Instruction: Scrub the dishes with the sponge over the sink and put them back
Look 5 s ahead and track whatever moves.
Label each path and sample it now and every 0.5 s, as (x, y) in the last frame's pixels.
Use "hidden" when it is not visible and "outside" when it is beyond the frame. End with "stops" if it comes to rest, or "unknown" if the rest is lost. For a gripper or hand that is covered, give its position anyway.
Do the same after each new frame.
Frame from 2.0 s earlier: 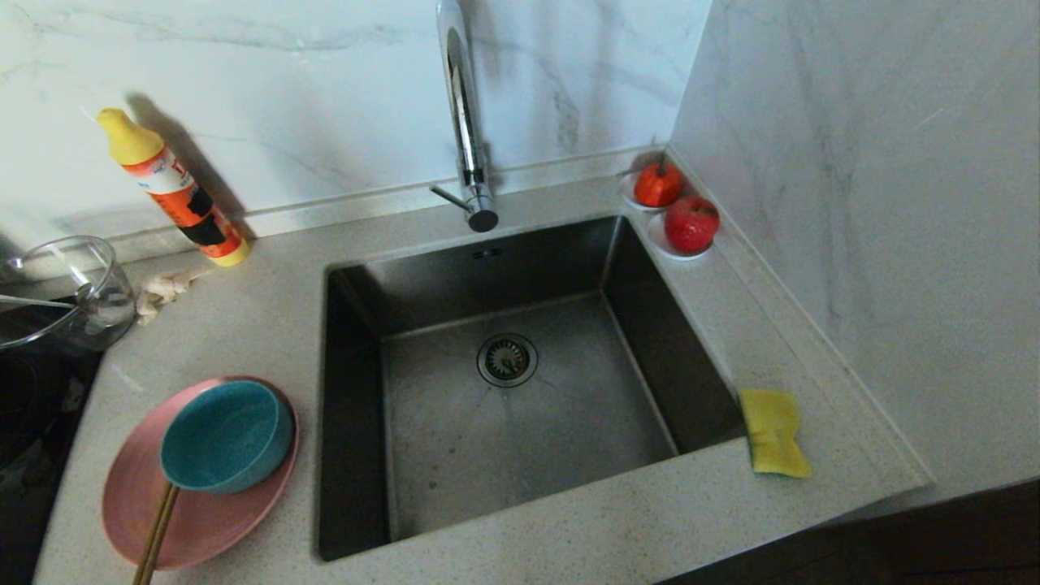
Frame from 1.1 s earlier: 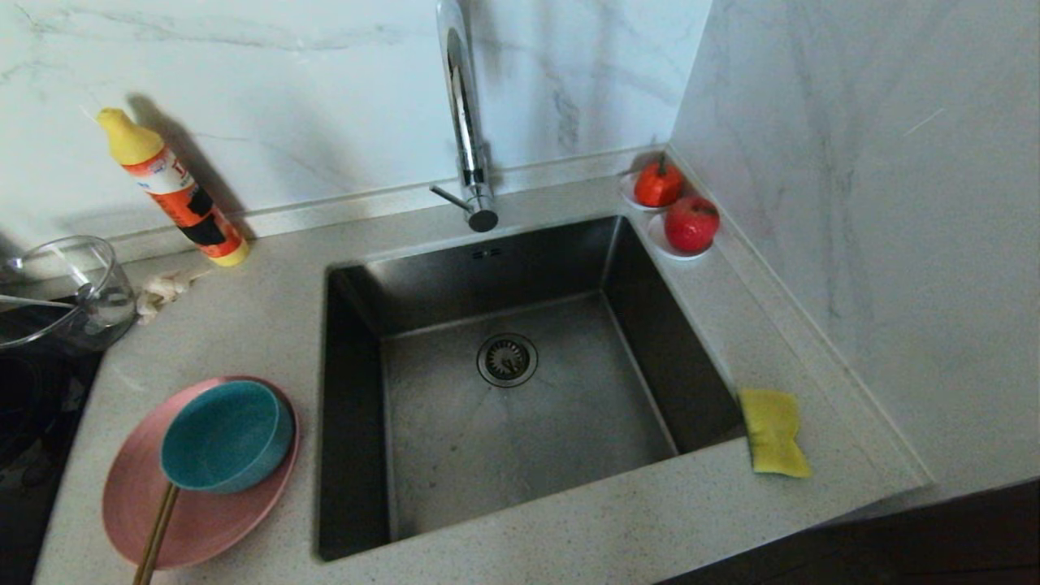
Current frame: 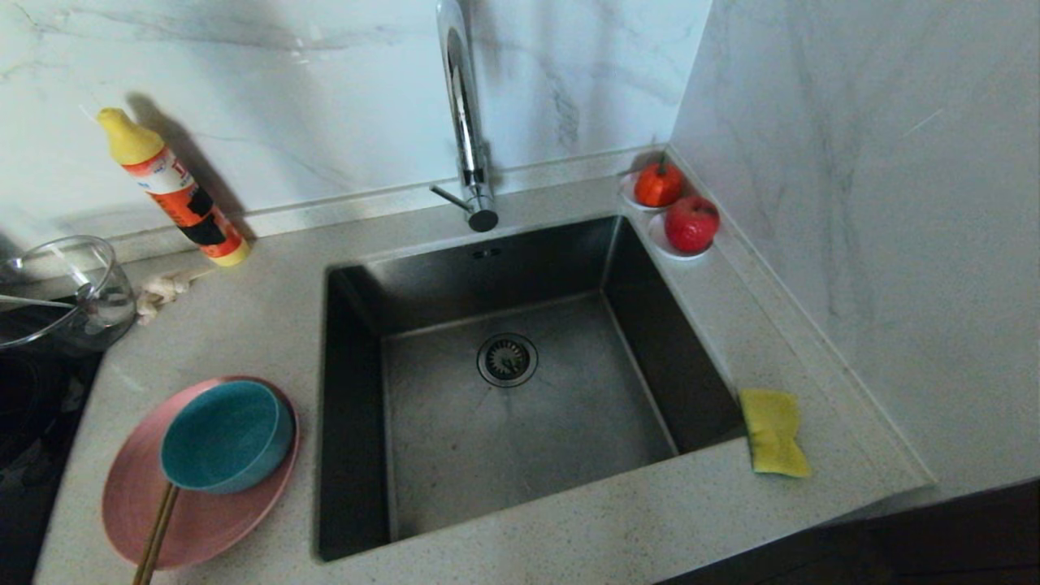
robot's left gripper: outside (52, 243) (187, 222) (205, 220) (210, 216) (202, 218) (201, 221) (202, 216) (203, 202) stops

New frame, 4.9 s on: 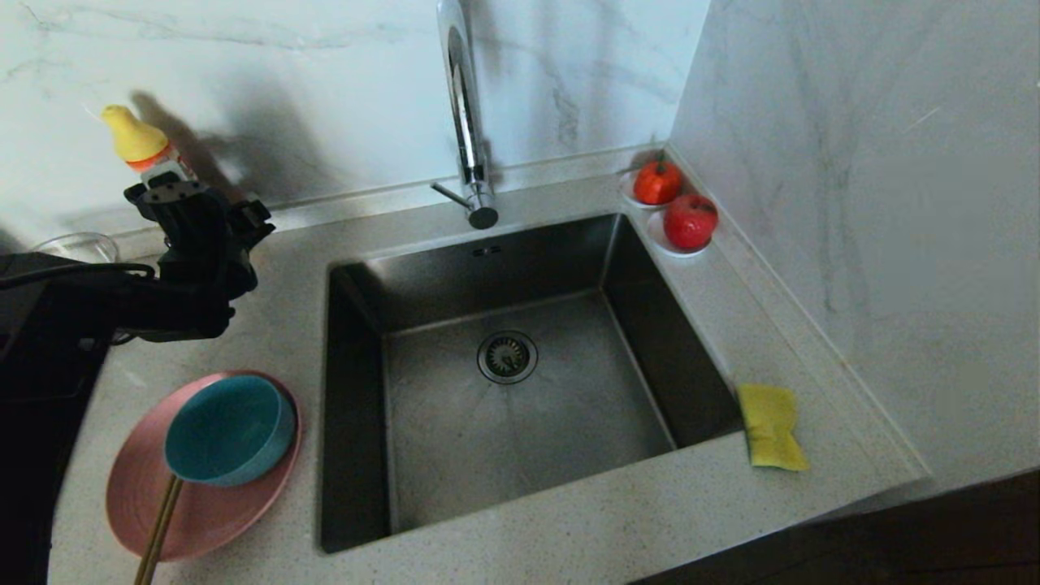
yellow and orange dish soap bottle: (180, 185) (183, 180) (174, 174) (129, 129) (84, 84) (58, 15) (110, 4) (150, 0) (275, 0) (398, 0) (493, 0)
robot's left gripper: (206, 203) (203, 200) (199, 200) (172, 178) (121, 122) (75, 20) outside outside outside outside outside

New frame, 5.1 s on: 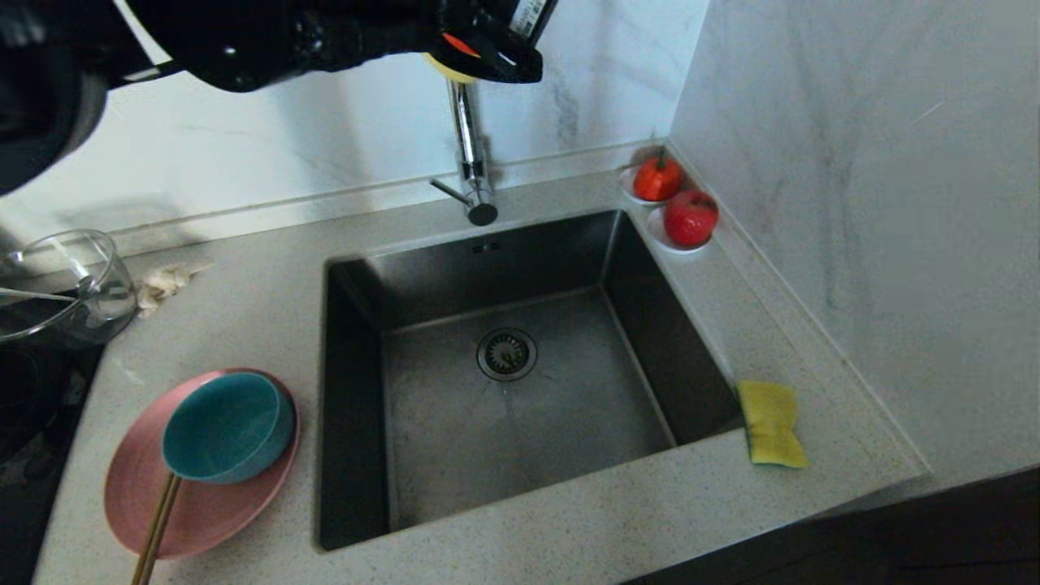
yellow and orange dish soap bottle: (505, 0) (618, 43) (706, 107) (721, 199) (709, 294) (700, 335) (689, 387) (683, 403) (677, 418) stops
robot's left gripper: outside (569, 31) (637, 138) (645, 230) (638, 299) (631, 329) (626, 369) (619, 396) (623, 401) (623, 394) (623, 390)

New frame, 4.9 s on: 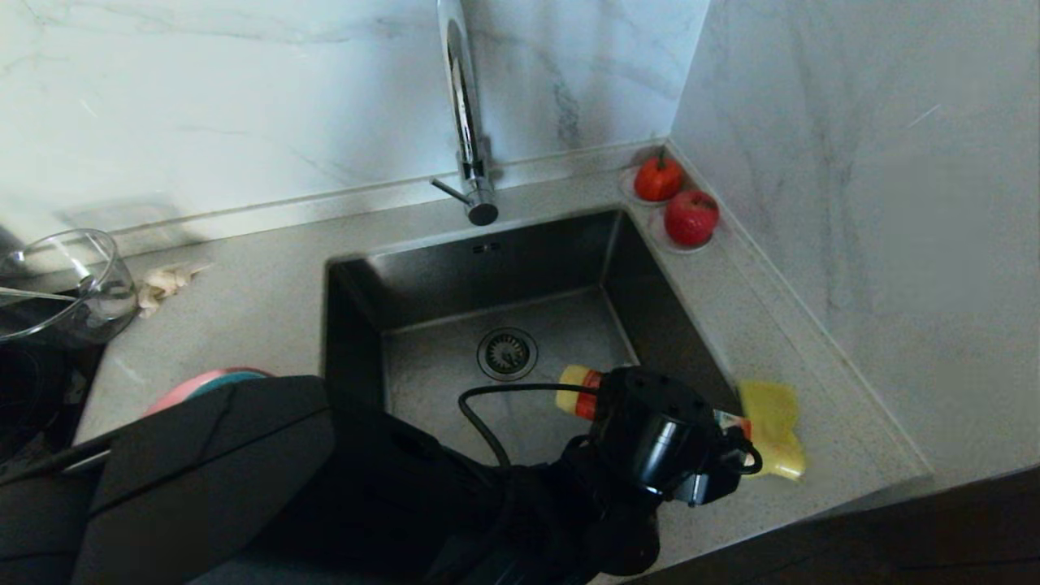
yellow and orange dish soap bottle: (678, 426) (688, 412) (695, 423) (697, 429) (697, 433) (684, 409) (676, 386) (673, 376) (673, 371) (673, 367) (670, 359)
robot's left gripper: (625, 391) (638, 375) (646, 387) (646, 387) (647, 394) (634, 376) (632, 354) (624, 353) (625, 348) (626, 345) (627, 338)

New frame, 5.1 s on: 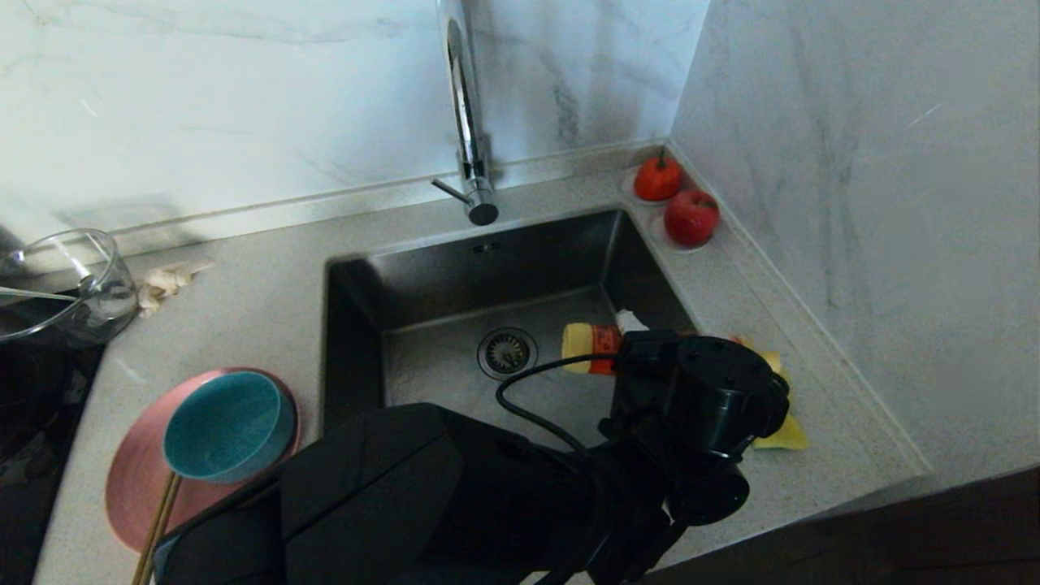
yellow and orange dish soap bottle: (670, 357) (659, 341) (658, 299) (669, 216) (642, 134) (508, 50) (329, 0) (120, 0) (14, 12) (6, 58) (32, 94)
robot's left gripper: (627, 338) (615, 338) (601, 335) (615, 283) (629, 183) (565, 41) outside outside outside (9, 70) (68, 128)

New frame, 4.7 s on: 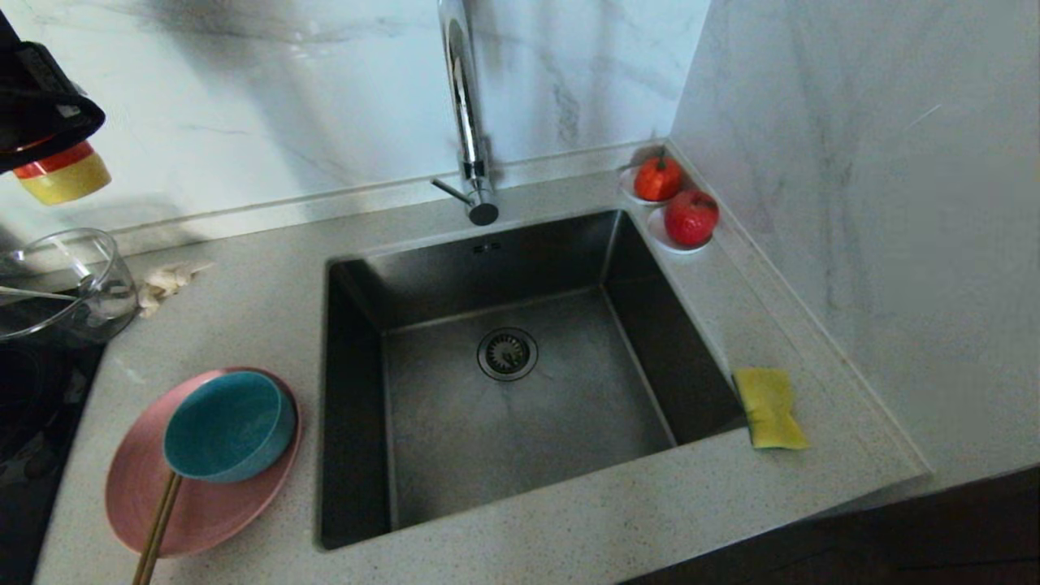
yellow and orange dish soap bottle: (3, 73) (47, 105) (91, 136) (137, 165) (167, 176) (182, 181) (193, 186) (197, 186) (190, 191) (184, 195) (179, 198)
robot's left gripper: (23, 90) (82, 150) (114, 182) (161, 209) (185, 215) (196, 210) (206, 210) (212, 211) (207, 215) (202, 218) (166, 174)

